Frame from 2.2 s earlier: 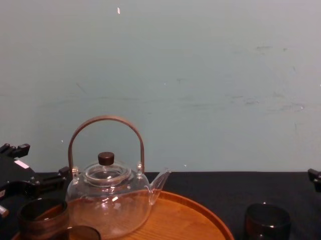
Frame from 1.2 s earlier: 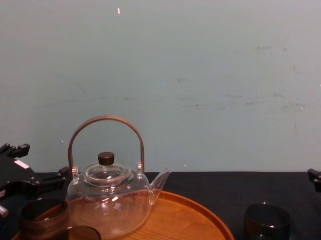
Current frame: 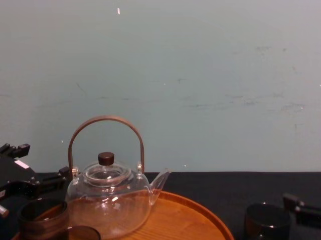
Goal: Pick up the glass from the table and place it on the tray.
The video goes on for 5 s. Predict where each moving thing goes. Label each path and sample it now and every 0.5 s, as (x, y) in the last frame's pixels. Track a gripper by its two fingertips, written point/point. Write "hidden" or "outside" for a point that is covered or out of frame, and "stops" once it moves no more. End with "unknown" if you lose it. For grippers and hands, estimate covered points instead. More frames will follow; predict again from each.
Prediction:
smoky brown glass: hidden hidden hidden hidden hidden hidden hidden hidden hidden (244, 236) (222, 237)
right gripper: (286, 201)/(320, 187) (286, 229)/(320, 213) outside outside outside outside outside outside outside (231, 239)/(264, 232) (207, 239)/(240, 234)

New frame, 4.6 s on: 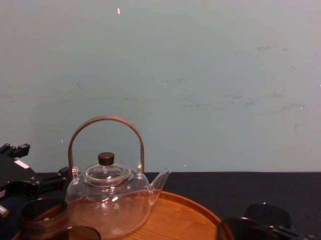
smoky brown glass: (244, 236) (217, 237) (189, 238) (166, 239) (166, 239) stops
right gripper: (231, 239)/(264, 232) (200, 239)/(234, 235) (170, 239)/(204, 238) (145, 239)/(180, 239) (144, 239)/(179, 239) (143, 239)/(182, 239) (150, 235)/(191, 214) (168, 216)/(209, 189) (218, 222)/(256, 196) (274, 229)/(310, 208) (289, 228)/(320, 211)

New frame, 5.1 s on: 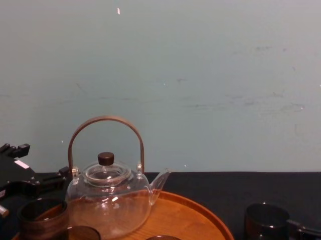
smoky brown glass: (267, 225) (267, 225) (264, 225) (263, 224) (264, 223) (264, 223) (264, 223) (264, 222) (264, 221) (248, 206) (219, 202)
right gripper: (289, 228)/(320, 211) (261, 229)/(295, 214) (256, 231)/(290, 215) (252, 231)/(286, 216) (250, 230)/(282, 215) (246, 229)/(277, 213) (243, 228)/(274, 212) (243, 227)/(274, 211) (244, 224)/(274, 210) (229, 207)/(260, 193) (199, 202)/(231, 188)

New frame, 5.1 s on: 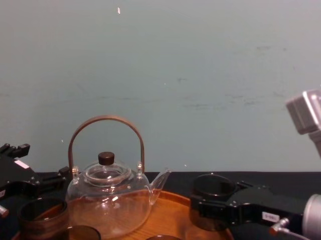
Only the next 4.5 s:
smoky brown glass: (212, 202) (200, 212) (197, 216) (195, 220) stops
right gripper: (193, 202)/(224, 187) (182, 214)/(212, 197) (178, 218)/(208, 202) (179, 217)/(211, 200) (188, 188)/(220, 171) (210, 168)/(242, 154) (271, 168)/(306, 157) (311, 181)/(320, 168) stops

